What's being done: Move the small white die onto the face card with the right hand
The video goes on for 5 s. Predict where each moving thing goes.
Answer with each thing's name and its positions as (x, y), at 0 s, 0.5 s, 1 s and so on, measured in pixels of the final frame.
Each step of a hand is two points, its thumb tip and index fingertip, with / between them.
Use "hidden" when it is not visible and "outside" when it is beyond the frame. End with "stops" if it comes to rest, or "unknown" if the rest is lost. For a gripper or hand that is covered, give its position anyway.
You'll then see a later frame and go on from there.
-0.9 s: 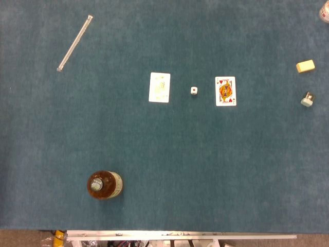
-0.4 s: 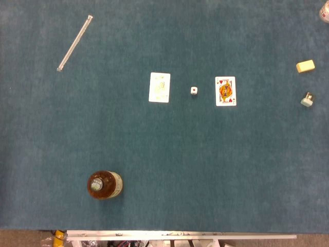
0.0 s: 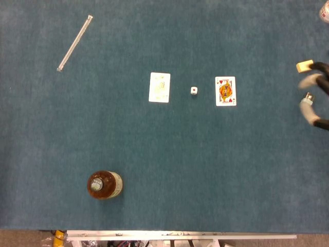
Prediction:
small white die: (194, 91) (194, 91) (194, 91) (194, 91) (194, 91) (194, 91) (195, 91) (197, 87) (193, 81) (190, 78) (226, 75)
five-fingered robot hand: (303, 103)/(300, 85) (247, 91)/(245, 79) (218, 91)/(214, 80) (204, 94)/(201, 84) (196, 96)/(192, 86) (194, 96)/(191, 86) (194, 95)/(193, 86) (197, 92)/(196, 83) (194, 84)/(191, 69) (195, 79)/(185, 37) (226, 79)/(213, 39)

